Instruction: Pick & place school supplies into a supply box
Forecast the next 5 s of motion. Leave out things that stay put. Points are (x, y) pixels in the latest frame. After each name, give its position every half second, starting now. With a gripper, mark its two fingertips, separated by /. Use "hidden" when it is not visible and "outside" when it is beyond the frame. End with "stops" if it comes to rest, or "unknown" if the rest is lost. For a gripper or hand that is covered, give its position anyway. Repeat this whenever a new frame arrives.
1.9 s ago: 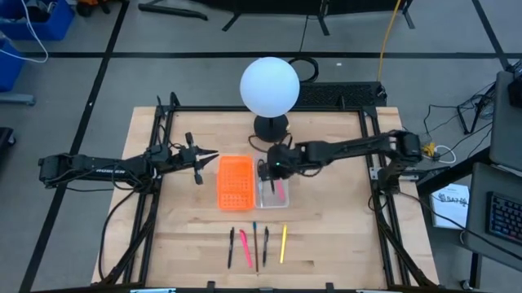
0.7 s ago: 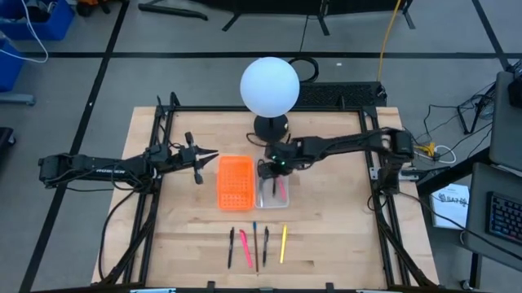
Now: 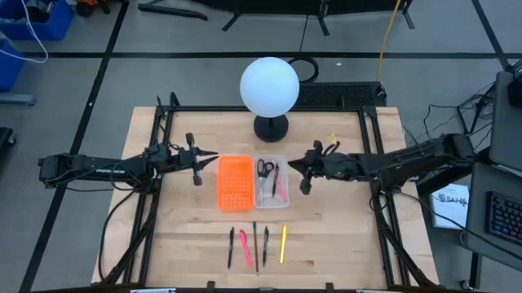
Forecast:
robot's left gripper: (219, 153)/(219, 156) (218, 150)/(218, 153) (218, 154)/(219, 156) (219, 153)/(220, 155) (216, 177)/(217, 177) (215, 234)/(215, 234) (224, 241)/(231, 247) (226, 249)/(236, 254) (227, 250)/(235, 255) (230, 250)/(232, 252) (228, 241)/(229, 242)
robot's right gripper: (288, 161)/(288, 161) (293, 171)/(293, 171) (306, 166)/(306, 166) (315, 173)/(315, 173) stops

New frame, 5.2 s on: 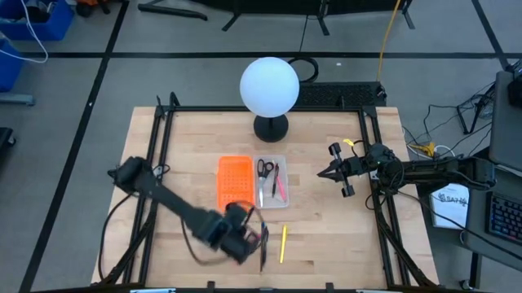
black pen: hidden (267, 193) (267, 180) (269, 182) stops
robot's left gripper: (241, 229)/(242, 229) (266, 190)/(267, 190) (265, 184)/(266, 185) (263, 183)/(268, 185) (265, 172)/(267, 179) (234, 148)/(234, 148) (224, 163)/(224, 163) (222, 162)/(222, 163) (220, 150)/(220, 151) (217, 145)/(218, 147) (217, 146)/(218, 147)
robot's right gripper: (317, 175)/(317, 175) (317, 176)/(317, 176) (317, 176)/(317, 176) (316, 177)/(316, 177) (316, 177)/(316, 177) (316, 177)/(316, 177) (316, 177)/(316, 177) (314, 162)/(314, 162) (293, 154)/(293, 154) (266, 222)/(266, 222) (268, 257)/(268, 257)

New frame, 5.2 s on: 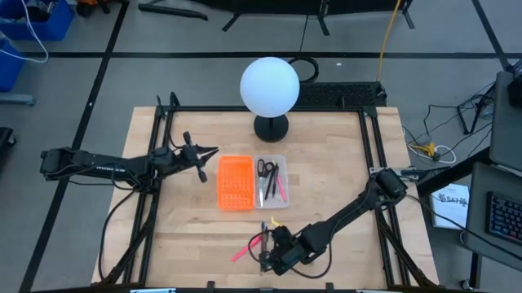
robot's right gripper: (273, 261)/(274, 260) (280, 248)/(287, 247) (282, 252)/(289, 252) (306, 253)/(313, 251) (297, 256)/(302, 253) (290, 242)/(293, 237) (291, 244)/(294, 238) (295, 244)/(297, 239) (297, 243)/(298, 240) (300, 245)/(302, 242) (308, 239)/(309, 237)

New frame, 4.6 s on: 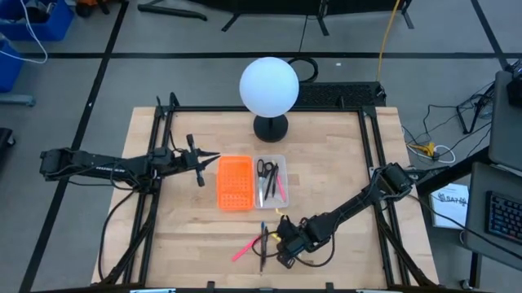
yellow highlighter: (288, 245) (290, 243) (295, 241) (294, 233) (279, 200) (270, 180) stops
robot's right gripper: (303, 242)/(304, 240) (308, 238)/(309, 237) (309, 236)/(310, 235) (294, 231)/(294, 231) (270, 198)/(271, 198) (269, 181)/(270, 181) (269, 181)/(273, 180) (266, 179)/(272, 176) (274, 171)/(275, 167) (307, 166)/(307, 166) (319, 172)/(319, 172)

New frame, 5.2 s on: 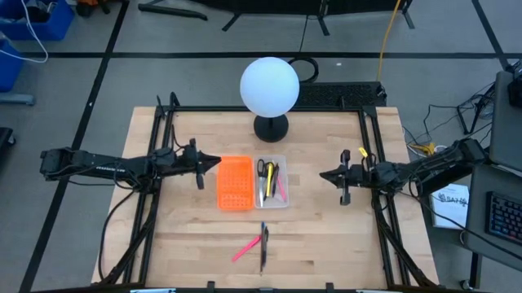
pink highlighter: (246, 248) (246, 248) (246, 248) (246, 248) (246, 248) (247, 248) (247, 248) (248, 247) (249, 240) (260, 208) (268, 180)
robot's left gripper: (221, 158)/(222, 160) (220, 163)/(220, 163) (234, 212)/(234, 212) (237, 244)/(238, 245) (239, 251)/(243, 258) (240, 245)/(244, 253) (236, 238)/(240, 246) (238, 245)/(238, 247) (236, 244)/(237, 245) (263, 210)/(264, 211) (269, 180)/(270, 181)

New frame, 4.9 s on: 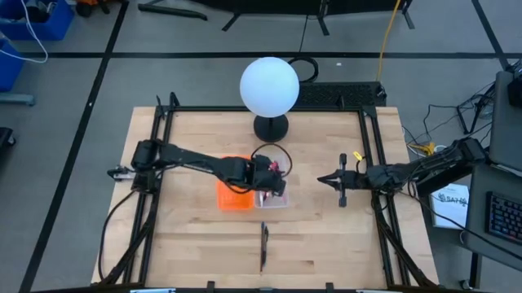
robot's left gripper: (269, 181)/(270, 181) (264, 182)/(266, 183) (262, 184)/(268, 186) (270, 186)/(270, 193) (219, 152)/(219, 153) (218, 171)/(218, 171) (215, 180)/(215, 180) stops
robot's right gripper: (318, 179)/(318, 179) (318, 180)/(318, 180) (318, 180)/(318, 180) (318, 179)/(318, 179) (318, 180)/(318, 180) (318, 184)/(318, 184) (318, 183)/(318, 183) (319, 170)/(319, 170) (308, 164)/(308, 164) (258, 209)/(258, 209) (250, 237)/(250, 236)

